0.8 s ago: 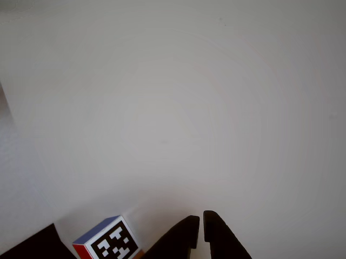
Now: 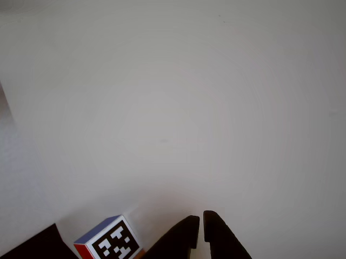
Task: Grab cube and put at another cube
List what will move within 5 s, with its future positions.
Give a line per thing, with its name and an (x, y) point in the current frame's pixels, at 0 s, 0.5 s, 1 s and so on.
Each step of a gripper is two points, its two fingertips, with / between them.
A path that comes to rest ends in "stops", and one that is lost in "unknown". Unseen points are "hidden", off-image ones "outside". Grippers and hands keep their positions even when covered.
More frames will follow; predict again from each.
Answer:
wooden cube with green top: (128, 258) (158, 249) (163, 183) (143, 159) (137, 184) (135, 218) (134, 240) (136, 243) (140, 237) (145, 224) (148, 217)
black gripper: (196, 216)/(207, 211) (196, 217)/(207, 212) (157, 209)/(208, 209) (76, 214)/(209, 207) (56, 216)/(209, 207) (53, 216)/(209, 207) (54, 216)/(209, 207) (59, 216)/(209, 207) (68, 215)/(209, 207) (79, 214)/(209, 207) (86, 214)/(209, 207)

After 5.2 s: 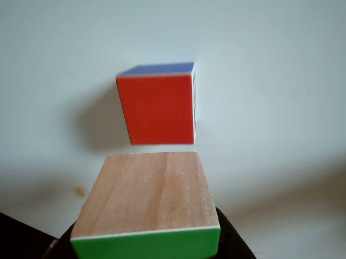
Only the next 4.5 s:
wooden cube with green top: (148, 217) (148, 217) (148, 217) (148, 217) (142, 208) (147, 170) (173, 106) (146, 148) (104, 217) (78, 258)
black gripper: (86, 214)/(209, 207) (86, 214)/(209, 207) (86, 214)/(209, 207) (86, 214)/(209, 207) (77, 214)/(209, 207) (64, 214)/(209, 207) (63, 215)/(208, 209) (108, 216)/(207, 210) (163, 216)/(207, 211) (196, 216)/(207, 211)

